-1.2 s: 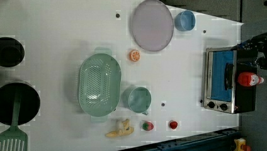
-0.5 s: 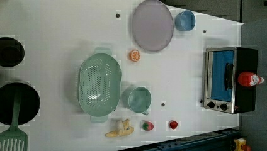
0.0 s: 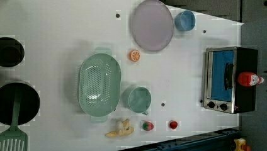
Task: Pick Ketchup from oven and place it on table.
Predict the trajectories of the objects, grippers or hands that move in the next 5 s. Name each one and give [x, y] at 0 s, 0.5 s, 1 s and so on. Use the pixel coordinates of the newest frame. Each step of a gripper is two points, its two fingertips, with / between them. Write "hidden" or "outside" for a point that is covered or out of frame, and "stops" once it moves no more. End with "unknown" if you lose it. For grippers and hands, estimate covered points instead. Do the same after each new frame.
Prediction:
red ketchup bottle: [250, 79] [250, 79] [250, 80] [254, 79] hidden [262, 55] [226, 65] [191, 74] [178, 76] stops
black robot gripper: outside outside [258, 71]/[258, 87] [257, 71]/[257, 86] outside outside [194, 70]/[207, 82] [187, 70]/[196, 82] [171, 74]/[181, 85] [192, 57]/[201, 71] [219, 46]/[228, 64]

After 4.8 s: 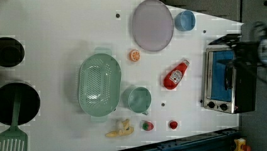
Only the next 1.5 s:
black robot gripper: [208, 44]/[217, 61] [235, 48]/[244, 68] [243, 49]/[253, 70] [243, 49]/[253, 70]

